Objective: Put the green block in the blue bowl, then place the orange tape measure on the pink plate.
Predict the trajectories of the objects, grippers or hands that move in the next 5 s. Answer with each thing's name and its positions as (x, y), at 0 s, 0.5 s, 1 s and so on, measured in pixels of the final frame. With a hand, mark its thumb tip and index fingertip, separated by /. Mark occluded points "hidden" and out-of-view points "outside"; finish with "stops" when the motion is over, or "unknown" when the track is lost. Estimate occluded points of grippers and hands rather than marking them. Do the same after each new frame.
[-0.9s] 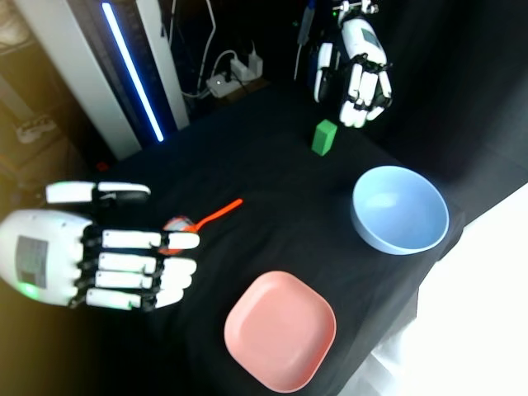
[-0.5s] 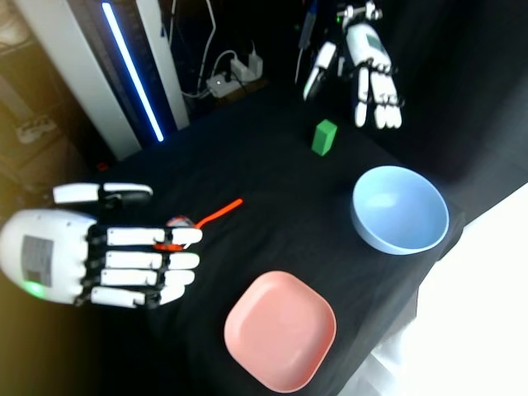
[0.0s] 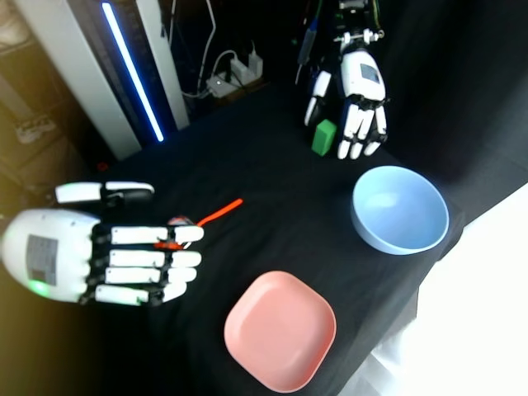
green block: (324, 138) (327, 139) (353, 146) (379, 154) (394, 172) (383, 212) (388, 216) stops
left robot hand: (153, 191)/(204, 233) (155, 193)/(205, 235) (156, 196)/(204, 237) (156, 199)/(204, 239) (157, 201)/(204, 240) (158, 202)/(206, 239) (160, 198)/(210, 232) (162, 209)/(210, 226) (159, 225)/(198, 232) (167, 226)/(207, 236) (165, 221)/(205, 234)
right robot hand: (308, 125)/(341, 158) (312, 129)/(341, 161) (338, 139)/(365, 165) (364, 148)/(389, 169) (377, 165)/(406, 187) (359, 189)/(404, 225) (337, 149)/(386, 180) (314, 108)/(349, 133) (307, 105)/(342, 130) stops

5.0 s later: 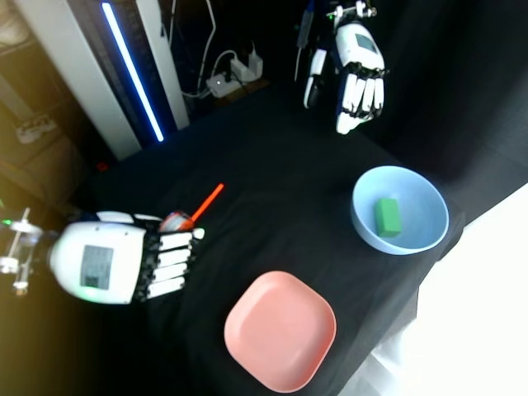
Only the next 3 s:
orange tape measure: (175, 230) (191, 233) (221, 256) (259, 293) (297, 329) (304, 337) (304, 337)
left robot hand: (164, 221)/(203, 233) (177, 218)/(226, 236) (199, 213)/(266, 241) (228, 206)/(316, 247) (257, 199)/(367, 253) (203, 181)/(278, 248) (129, 159)/(154, 239)
right robot hand: (307, 107)/(340, 132) (309, 108)/(339, 132) (310, 109)/(338, 132) (309, 109)/(338, 132) (308, 110)/(338, 132) (306, 91)/(348, 109) (304, 67)/(361, 81)

